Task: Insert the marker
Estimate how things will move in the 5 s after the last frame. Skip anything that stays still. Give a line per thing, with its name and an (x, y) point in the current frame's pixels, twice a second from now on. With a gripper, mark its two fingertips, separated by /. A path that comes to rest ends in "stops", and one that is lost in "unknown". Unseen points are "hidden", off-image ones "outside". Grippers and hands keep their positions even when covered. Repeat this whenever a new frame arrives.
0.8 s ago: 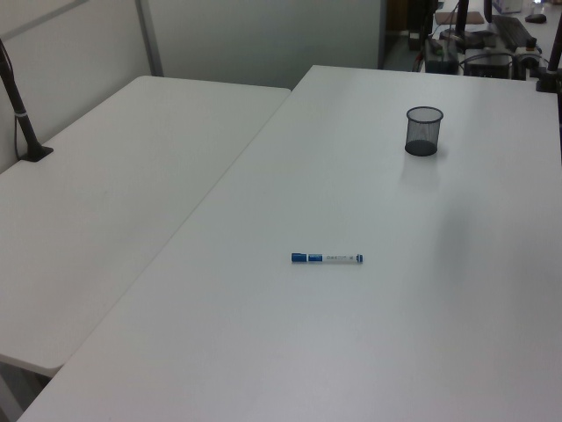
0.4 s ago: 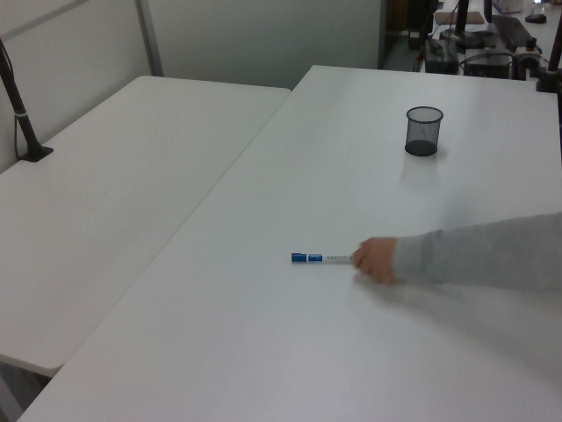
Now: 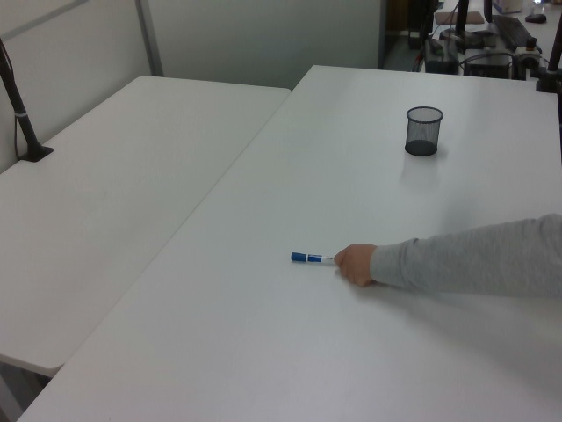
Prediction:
blue and white marker: (326, 259) (325, 259) (325, 259) (325, 259) (325, 259) (325, 259) (325, 259) (325, 258) (325, 256) (323, 223) (366, 144)
gripper: (427, 33)/(416, 49) (427, 34)/(416, 49) (427, 35)/(416, 51) (406, 60)/(397, 76) (368, 116)/(357, 136) (342, 183)/(328, 203) (340, 230)/(327, 254) (332, 252)/(323, 268) (324, 257)/(321, 261) (317, 222)/(314, 226) (355, 114)/(351, 117)

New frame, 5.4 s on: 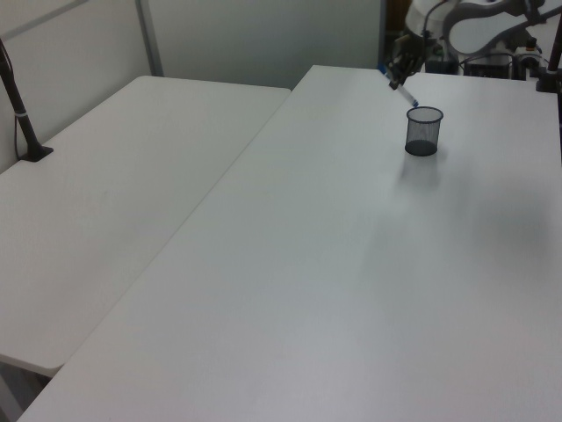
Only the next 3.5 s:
blue and white marker: (398, 85) (408, 86) (414, 90) (417, 106) (419, 119) (420, 124) stops
gripper: (397, 86)/(393, 88) (419, 72)/(414, 74) (414, 89)/(410, 91) (416, 94)/(411, 97) (425, 87)/(406, 98) (427, 72)/(403, 87) (419, 72)/(398, 88) (426, 72)/(411, 91)

